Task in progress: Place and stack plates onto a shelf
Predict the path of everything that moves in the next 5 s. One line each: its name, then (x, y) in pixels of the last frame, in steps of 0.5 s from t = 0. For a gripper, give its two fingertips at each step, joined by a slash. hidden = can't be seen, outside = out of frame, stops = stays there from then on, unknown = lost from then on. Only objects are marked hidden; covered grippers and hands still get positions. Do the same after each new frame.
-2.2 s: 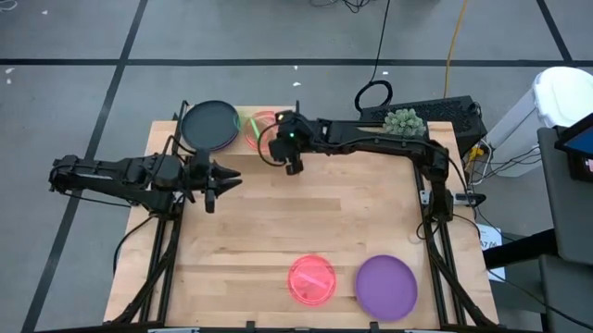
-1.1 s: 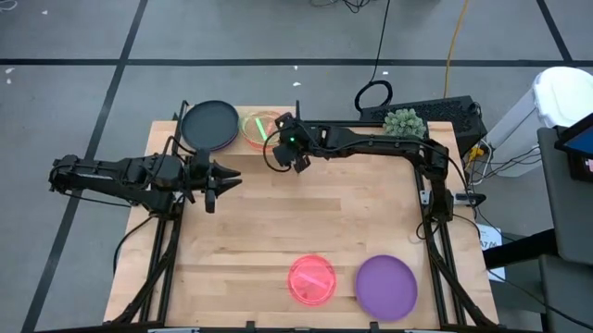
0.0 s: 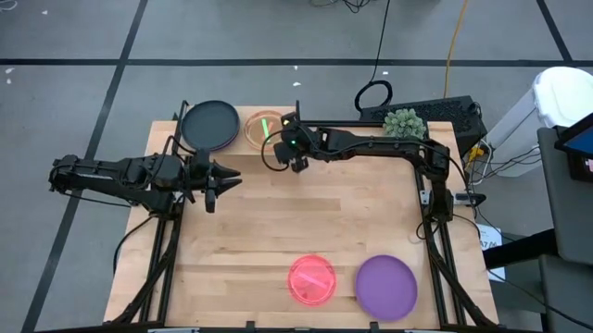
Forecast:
robot's left gripper: (241, 174)/(242, 181) (241, 175)/(242, 181) (241, 177)/(242, 183) (240, 184)/(241, 190) (240, 202)/(240, 208) (252, 224)/(252, 230) (261, 236)/(262, 241) (261, 234)/(263, 240) (261, 232)/(262, 237) (261, 232)/(262, 237) (261, 227)/(263, 232)
robot's right gripper: (283, 142)/(281, 134) (283, 141)/(282, 131) (288, 142)/(291, 131) (311, 182)/(315, 173) (345, 220)/(346, 210) (368, 247)/(367, 236) (377, 262)/(374, 253) (382, 257)/(379, 248) (384, 256)/(383, 250) stops

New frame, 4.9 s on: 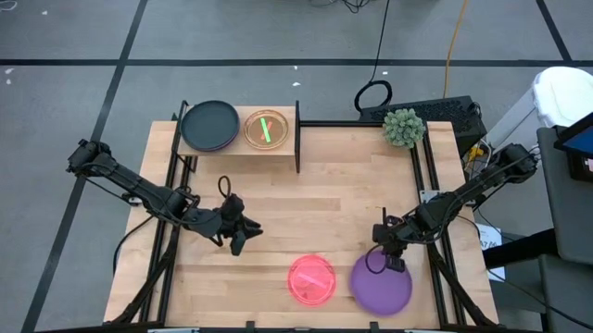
purple plate: (381, 283) (371, 284) (340, 245) (319, 212) (314, 188) (308, 164) (307, 160) (302, 162) (290, 153) (277, 135) (256, 110)
robot's left gripper: (261, 227)/(263, 233) (261, 222)/(263, 228) (262, 213)/(267, 229) (274, 194)/(277, 212) (272, 168)/(280, 184) (276, 162)/(284, 172) (280, 164)/(283, 167) (276, 160)/(277, 161) (260, 143)/(262, 144) (250, 131)/(251, 131) (232, 113)/(233, 113)
robot's right gripper: (382, 253)/(382, 253) (378, 256)/(378, 256) (364, 240)/(364, 240) (344, 191)/(344, 191) (339, 162)/(339, 162) (335, 156)/(335, 156) (334, 157)/(335, 157) (324, 167)/(331, 163) (318, 174)/(328, 167) (319, 173)/(328, 165) (322, 167)/(328, 160)

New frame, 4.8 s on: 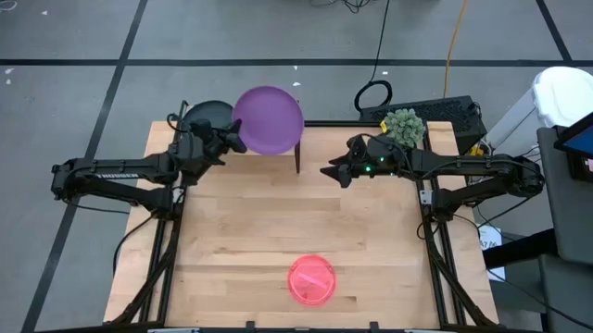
purple plate: (268, 120) (237, 95) (221, 91) (205, 87) (198, 98) (206, 114) (209, 120) (211, 122) stops
robot's left gripper: (241, 120)/(241, 121) (211, 103)/(211, 103) (193, 97)/(194, 97) (182, 101)/(182, 101) (164, 105)/(165, 105) (180, 123)/(180, 123) (183, 128)/(185, 127) (182, 130)/(189, 124) (180, 134)/(192, 126) (215, 134)/(222, 136) (228, 151)/(231, 155)
robot's right gripper: (320, 170)/(327, 162) (324, 168)/(328, 160) (325, 168)/(329, 159) (325, 169)/(329, 158) (325, 164)/(330, 153) (326, 163)/(330, 152) (326, 163)/(330, 152) (326, 163)/(330, 152) (325, 163)/(330, 153) (326, 163)/(331, 155) (326, 198)/(331, 193)

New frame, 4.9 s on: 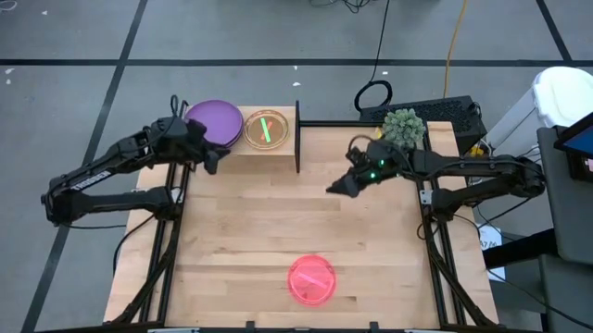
translucent pink plate: (311, 279) (311, 279) (311, 279) (311, 279) (311, 279) (311, 279) (310, 278) (311, 255) (309, 227) (306, 199) (302, 171)
robot's left gripper: (226, 147)/(230, 151) (231, 164)/(234, 169) (229, 185)/(231, 190) (228, 193)/(229, 199) (227, 194)/(228, 201) (227, 192)/(228, 198) (227, 189)/(228, 196) (226, 186)/(228, 192) (226, 183)/(228, 190) stops
robot's right gripper: (326, 189)/(331, 183) (334, 231)/(343, 226) (334, 254)/(346, 249) (329, 265)/(339, 261) (328, 270)/(335, 267) (329, 270)/(332, 268) (331, 269)/(331, 269) (328, 249)/(328, 249) (339, 218)/(339, 218) (331, 189)/(331, 189) (328, 166)/(328, 166)

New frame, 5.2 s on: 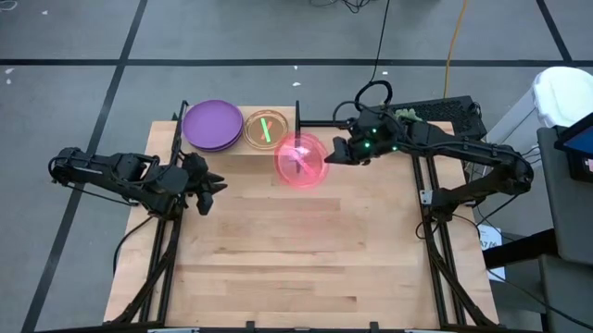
translucent pink plate: (301, 160) (291, 142) (278, 122) (267, 107) (266, 107) (266, 110) (267, 114) (270, 123) (270, 126) stops
robot's right gripper: (325, 162)/(325, 162) (318, 146)/(318, 146) (302, 124)/(302, 124) (289, 105)/(289, 105) (291, 107)/(291, 107) (290, 111)/(290, 111) (290, 110)/(290, 110) (291, 119)/(291, 119) (291, 119)/(291, 119) (288, 117)/(291, 117) (289, 113)/(292, 111)

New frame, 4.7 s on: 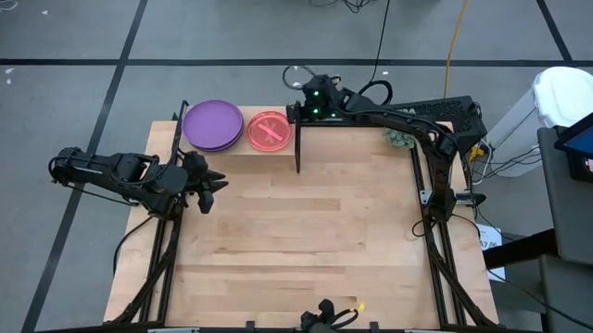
robot's left gripper: (226, 177)/(229, 183) (228, 176)/(230, 184) (225, 175)/(225, 176) (230, 190)/(230, 190) (227, 200)/(227, 200) (222, 200)/(222, 200) (219, 200)/(219, 200) (227, 206)/(227, 206) (229, 208)/(229, 208) (230, 206)/(230, 206) (230, 202)/(230, 202)
robot's right gripper: (289, 113)/(293, 113) (288, 119)/(290, 117) (295, 126)/(295, 126) (314, 163)/(314, 163) (338, 181)/(338, 181) (349, 182)/(349, 182) (354, 186)/(354, 186) (354, 192)/(354, 192) (357, 194)/(357, 194) (364, 192)/(364, 192) (368, 200)/(368, 200)

